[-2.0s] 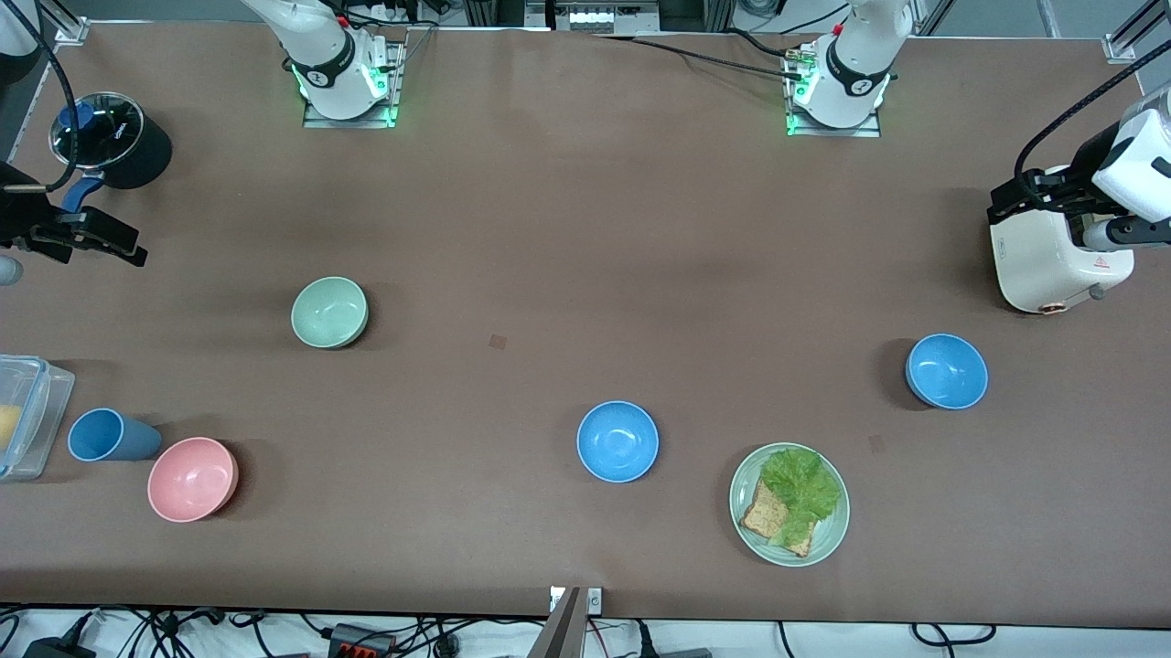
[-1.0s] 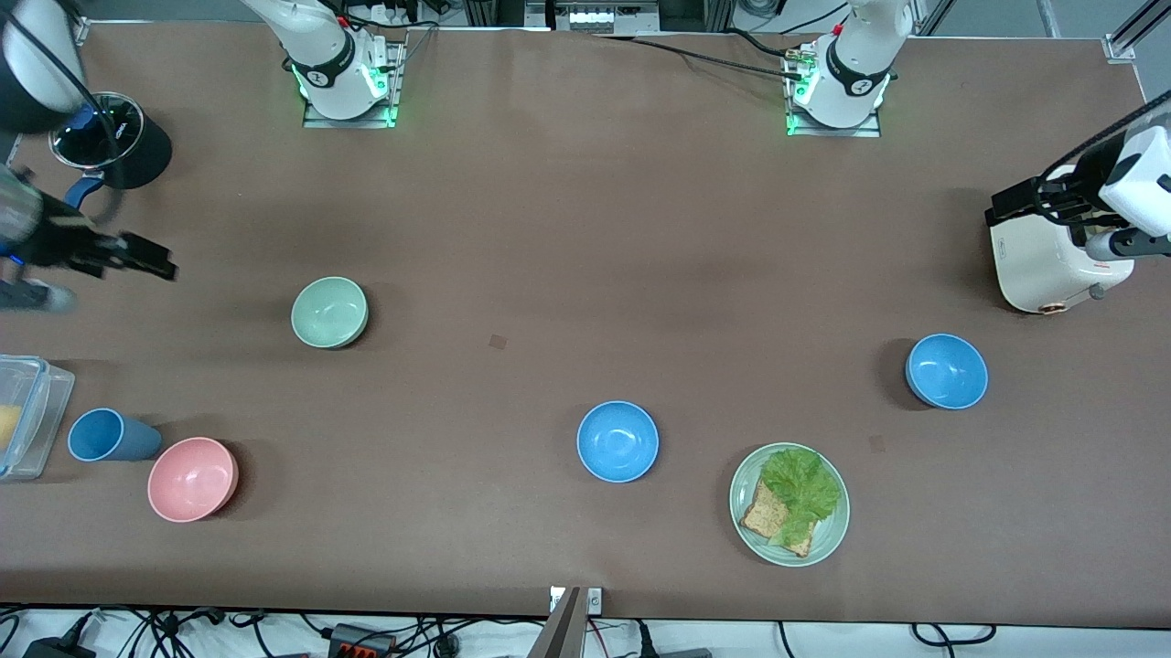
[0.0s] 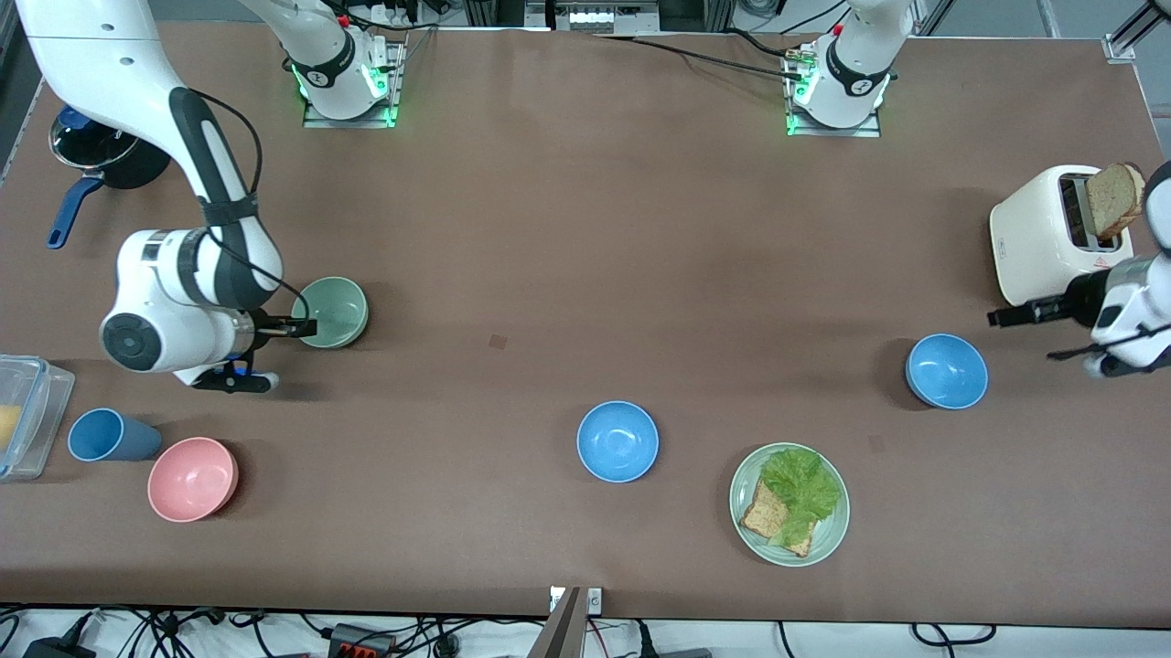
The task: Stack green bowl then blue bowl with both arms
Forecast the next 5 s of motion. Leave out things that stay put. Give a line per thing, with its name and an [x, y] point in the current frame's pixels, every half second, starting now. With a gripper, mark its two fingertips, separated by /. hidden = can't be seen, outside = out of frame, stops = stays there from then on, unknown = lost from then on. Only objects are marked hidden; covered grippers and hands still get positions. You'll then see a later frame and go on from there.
green bowl: [329, 313] [329, 313] [344, 327] [474, 310] [580, 267] [602, 258] stops
blue bowl: [946, 371] [946, 371] [946, 371] [946, 371] [942, 369] [925, 359] [903, 341] [830, 298] [700, 258] [630, 247] [610, 245]
robot's left gripper: [990, 321]/[1040, 311] [966, 350]/[1013, 341] [959, 356]/[1004, 345] [951, 357]/[994, 347] [954, 356]/[980, 350] [953, 355]/[958, 354] [938, 339]/[941, 339] [865, 298]/[867, 298] [735, 250]/[738, 249] [656, 239]/[658, 238] [654, 243]/[656, 242]
robot's right gripper: [262, 320]/[310, 323] [286, 313]/[313, 316] [305, 322]/[308, 322] [444, 311]/[447, 311] [545, 269]/[547, 269] [573, 259]/[576, 258] [525, 286]/[562, 284] [339, 326]/[400, 333] [200, 341]/[263, 350] [103, 311]/[166, 320] [65, 280]/[136, 286]

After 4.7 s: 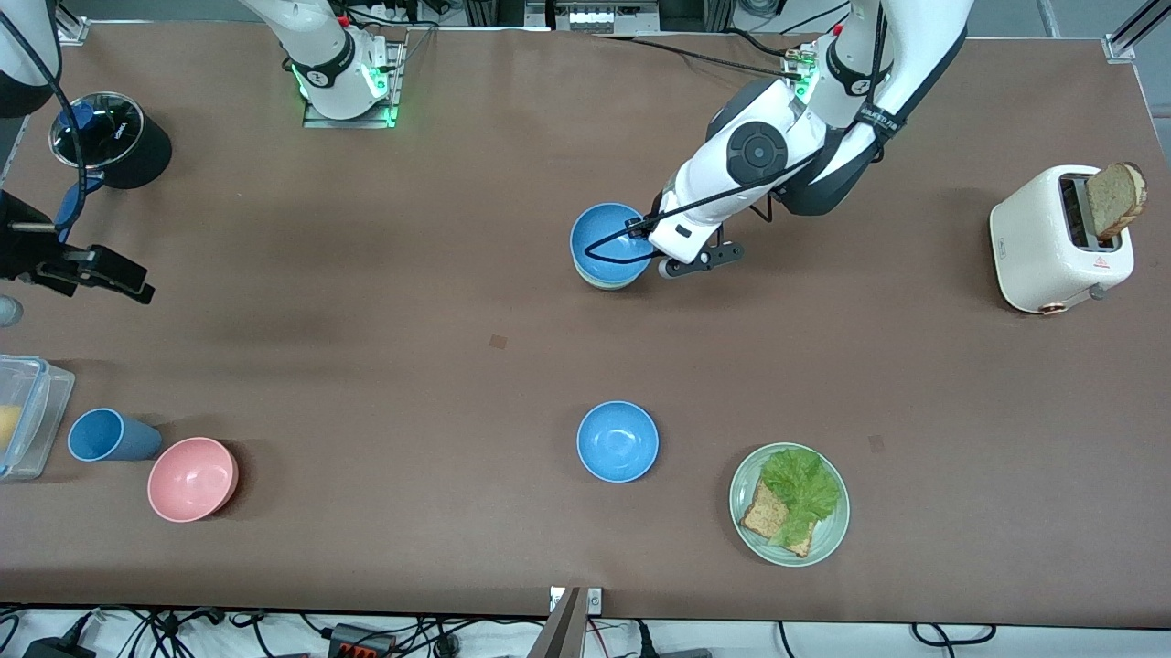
robot's left gripper: [645, 234]/[647, 234] [660, 251]/[662, 250] [648, 247]/[651, 247] [640, 239]/[642, 238] [646, 239]/[656, 237] [660, 251]/[673, 247] [729, 259]/[751, 256] [821, 225]/[878, 225] [828, 236]/[896, 239] [931, 272]/[1002, 269] [964, 248]/[1032, 238]
robot's right gripper: [78, 290]/[147, 297] [51, 275]/[123, 281] [60, 267]/[130, 271] [83, 232]/[151, 236] [90, 215]/[157, 217] stops

